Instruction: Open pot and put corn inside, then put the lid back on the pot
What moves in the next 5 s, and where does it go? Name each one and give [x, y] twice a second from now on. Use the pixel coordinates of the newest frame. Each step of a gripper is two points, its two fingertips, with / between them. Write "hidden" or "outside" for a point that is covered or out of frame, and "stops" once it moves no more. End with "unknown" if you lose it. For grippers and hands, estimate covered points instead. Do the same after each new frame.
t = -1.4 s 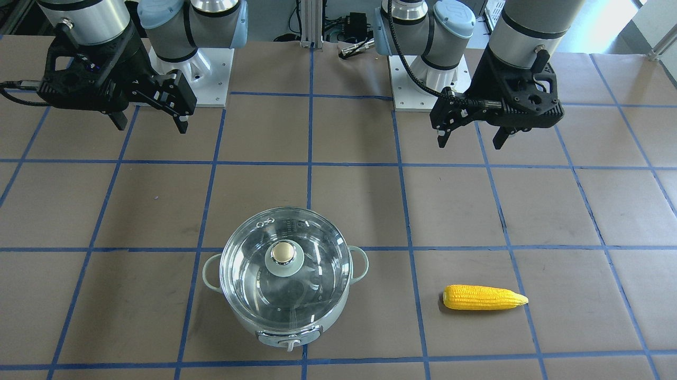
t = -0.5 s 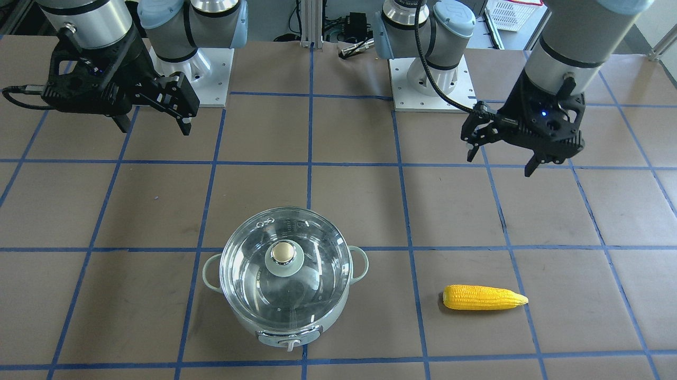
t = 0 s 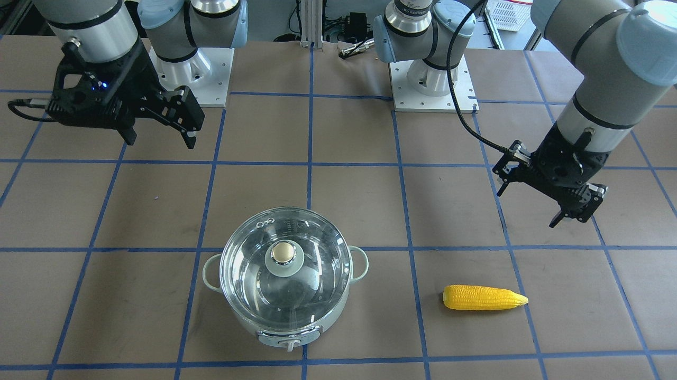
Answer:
glass pot lid: [285, 266] [285, 266] [285, 266] [285, 266] [285, 266] [286, 266] [288, 266] [256, 238] [223, 208] [191, 179] [173, 153]
yellow corn cob: [483, 298] [483, 298] [483, 298] [483, 298] [483, 298] [486, 297] [490, 297] [470, 283] [450, 269] [428, 256] [370, 251]
robot's left gripper: [549, 224]/[501, 196] [541, 275]/[505, 237] [521, 298]/[499, 257] [501, 315]/[487, 274] [493, 317]/[481, 277] [487, 317]/[477, 279] [488, 307]/[483, 289] [513, 303]/[507, 283] [506, 287]/[500, 270] [428, 269]/[424, 253] [347, 256]/[345, 241]
robot's right gripper: [193, 151]/[138, 147] [272, 212]/[222, 205] [310, 241]/[261, 234] [311, 257]/[262, 253] [305, 264]/[256, 260] [304, 265]/[259, 260] [304, 264]/[270, 261] [298, 262]/[272, 260] [283, 221]/[253, 220] [205, 168]/[172, 167] [162, 137]/[130, 137]

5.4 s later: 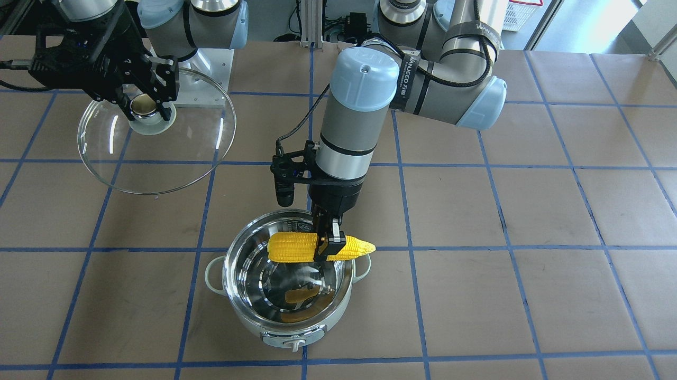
glass pot lid: [157, 131] [154, 138] [152, 145] [152, 148] [153, 149] [193, 180] [255, 227] [277, 245] [283, 253] [290, 260] [290, 263]
yellow corn cob: [319, 247] [309, 255] [298, 263] [293, 274] [290, 286] stops
robot's left gripper: [320, 260]/[317, 245] [306, 258]/[303, 244] [296, 275]/[292, 260] [301, 276]/[291, 241] [356, 268]/[333, 230] [537, 282]/[484, 256] [549, 244]/[499, 243] [510, 192]/[464, 201] [482, 186]/[436, 192] [474, 167]/[429, 173] [471, 155]/[425, 160]
robot's right gripper: [168, 121]/[136, 120] [164, 133]/[132, 132] [163, 135]/[131, 134] [164, 135]/[132, 134] [164, 136]/[132, 135] [173, 154]/[142, 152] [259, 211]/[229, 208] [300, 245]/[273, 242] [302, 253]/[276, 250] [302, 255]/[276, 253] [303, 259]/[277, 257]

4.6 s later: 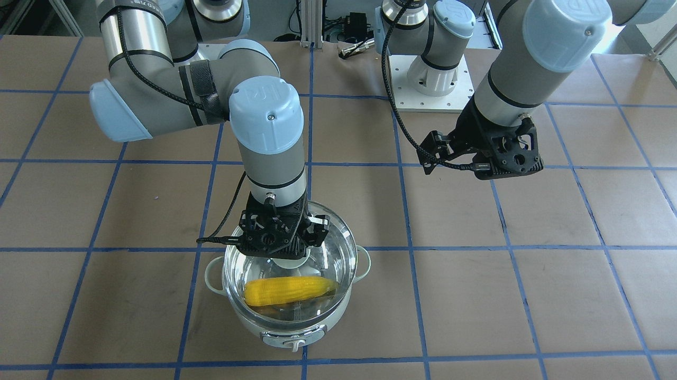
robot's left gripper: [472, 165]/[427, 170] [470, 153]/[425, 158] [470, 147]/[424, 150] [472, 146]/[426, 149] [473, 145]/[426, 148] [482, 147]/[434, 149] [485, 148]/[438, 151] stops
robot's right gripper: [302, 256]/[276, 253] [303, 260]/[277, 258] [303, 264]/[277, 262] [302, 263]/[276, 261] [301, 263]/[275, 261] [299, 263]/[273, 261] [298, 263]/[273, 261] [299, 264]/[273, 262] [303, 265]/[271, 263] [305, 266]/[269, 264] [306, 267]/[263, 264]

